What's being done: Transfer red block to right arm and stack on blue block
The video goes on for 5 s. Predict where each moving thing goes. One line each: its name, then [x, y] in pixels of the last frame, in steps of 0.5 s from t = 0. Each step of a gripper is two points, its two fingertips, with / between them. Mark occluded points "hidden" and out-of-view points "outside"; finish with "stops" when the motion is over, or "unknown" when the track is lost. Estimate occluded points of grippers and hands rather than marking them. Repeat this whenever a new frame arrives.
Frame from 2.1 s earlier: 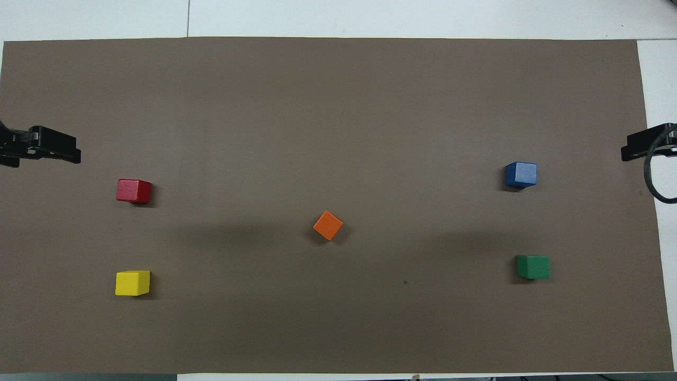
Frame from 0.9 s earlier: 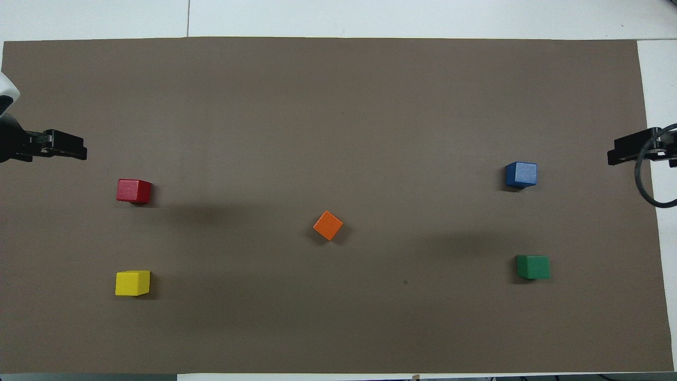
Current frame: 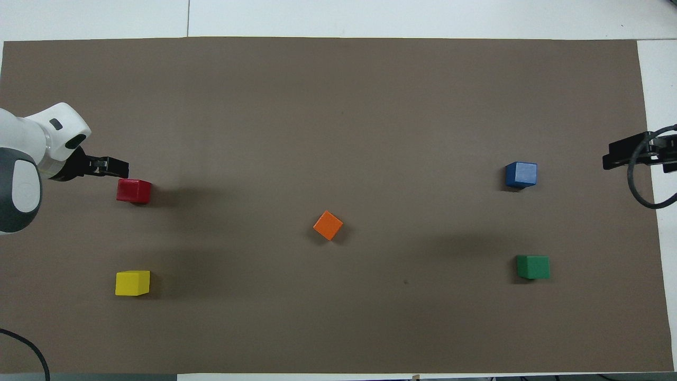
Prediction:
red block: [133, 190] [133, 190] [133, 190] [133, 190] [132, 188] [147, 178] [203, 172] [269, 171] [298, 171] [349, 173] [387, 190]
robot's left gripper: [126, 173]/[85, 171] [141, 188]/[102, 186] [152, 192]/[115, 190] [152, 192]/[120, 190] [152, 191]/[132, 193] [162, 170]/[141, 182] [221, 160]/[207, 187] [288, 153]/[282, 185] [326, 154]/[329, 186] [374, 162]/[380, 195] [396, 172]/[403, 204]
robot's right gripper: [666, 165]/[609, 162] [664, 168]/[607, 164] [659, 168]/[603, 165] [659, 169]/[602, 165] [659, 169]/[602, 165] [624, 168]/[575, 161] [552, 175]/[538, 166] [488, 201]/[511, 194] [465, 202]/[502, 194] [434, 206]/[470, 198] [417, 207]/[449, 198]

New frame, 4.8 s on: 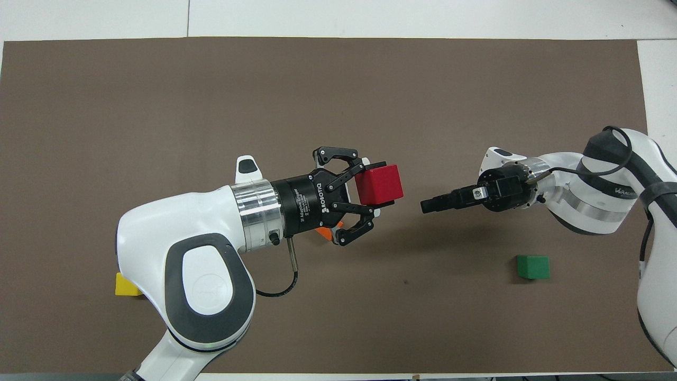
red block: [379, 185] [399, 197] [410, 201] [416, 201] [415, 199] [411, 196] [411, 191] [431, 167] [473, 154] [524, 151] [556, 159]
robot's left gripper: [384, 165]/[392, 198] [401, 177]/[410, 207] [417, 184]/[427, 214] [420, 182]/[431, 211] [418, 181]/[429, 210] [411, 168]/[430, 218] [373, 133]/[391, 184] [301, 113]/[311, 165] [227, 135]/[224, 184] [176, 165]/[150, 198] [128, 174]/[83, 190]
robot's right gripper: [424, 207]/[457, 198] [410, 205]/[439, 199] [404, 205]/[431, 199] [396, 202]/[419, 198] [397, 200]/[414, 197] [394, 197]/[409, 193] [397, 188]/[410, 184] [414, 168]/[418, 160] [455, 165]/[448, 154] [528, 148]/[506, 141] [563, 163]/[536, 161]

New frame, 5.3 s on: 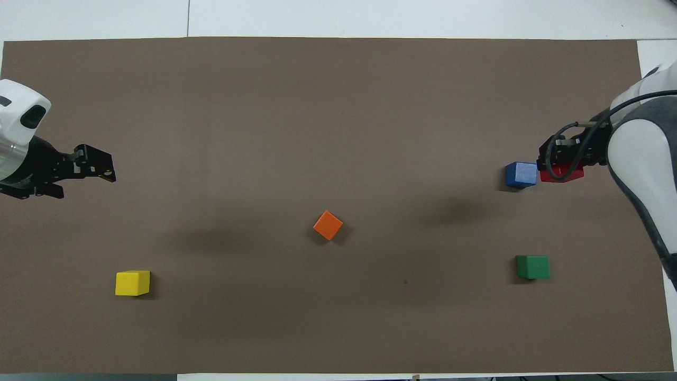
red block: [562, 166] [550, 158] [547, 160] [541, 164] [534, 163] stops
robot's left gripper: [107, 179]/[56, 195] [104, 184]/[50, 195] [93, 177]/[37, 187] [100, 176]/[44, 185] [100, 172]/[43, 181] [102, 168]/[45, 177] [101, 167]/[45, 176] [101, 166]/[45, 175] [103, 164]/[48, 174] [90, 160]/[35, 172] [88, 160]/[33, 172]
robot's right gripper: [567, 165]/[541, 166] [554, 156]/[530, 156] [555, 163]/[532, 159] [549, 164]/[526, 159] [545, 162]/[522, 158] [538, 164]/[516, 160] [538, 164]/[515, 160] [539, 164]/[516, 161] [540, 166]/[517, 163] [540, 168]/[516, 164] [551, 162]/[511, 157]

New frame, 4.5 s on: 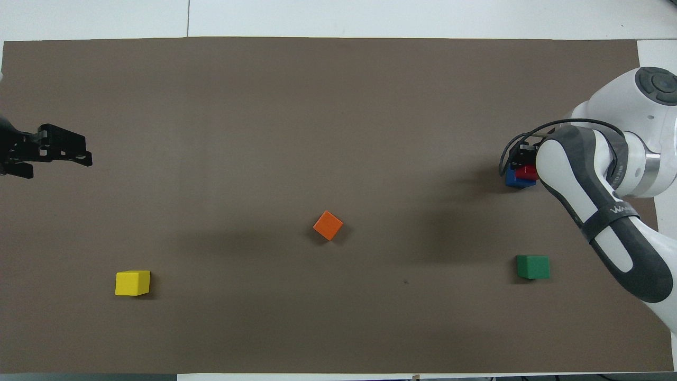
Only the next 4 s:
robot's right gripper: [541, 168]/[515, 165] [553, 160]/[512, 156] [582, 151]/[536, 147] [630, 175]/[576, 175] [667, 191]/[608, 188] [669, 188]/[609, 184] outside/[618, 184] stops

